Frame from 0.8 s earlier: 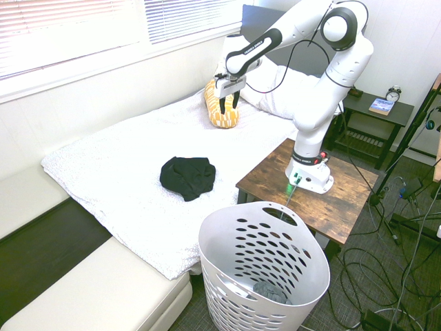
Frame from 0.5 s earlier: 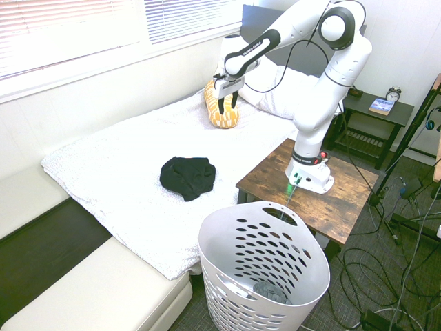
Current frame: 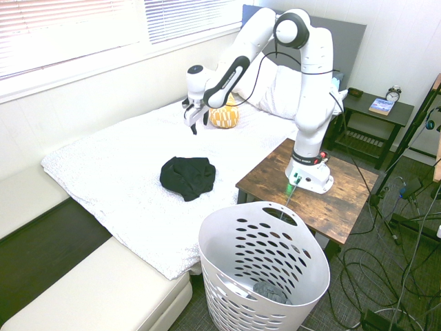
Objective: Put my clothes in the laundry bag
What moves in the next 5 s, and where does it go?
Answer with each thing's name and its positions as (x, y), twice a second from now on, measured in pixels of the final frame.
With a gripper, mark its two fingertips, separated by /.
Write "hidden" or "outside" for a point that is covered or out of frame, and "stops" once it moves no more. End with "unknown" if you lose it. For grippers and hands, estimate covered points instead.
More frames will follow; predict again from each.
black garment: (188, 177) (188, 177) (188, 177) (188, 176) (187, 174) (186, 171) (194, 169) (206, 167) (217, 164) (237, 193) (257, 222)
robot gripper: (195, 134)/(205, 125) (193, 151)/(203, 141) (192, 167)/(201, 158) (190, 168)/(197, 161) (188, 158)/(193, 154) (186, 149)/(188, 147) (196, 137)/(197, 134) (209, 124)/(209, 121) (223, 110)/(221, 107) (245, 147)/(243, 143) (266, 183)/(264, 179)

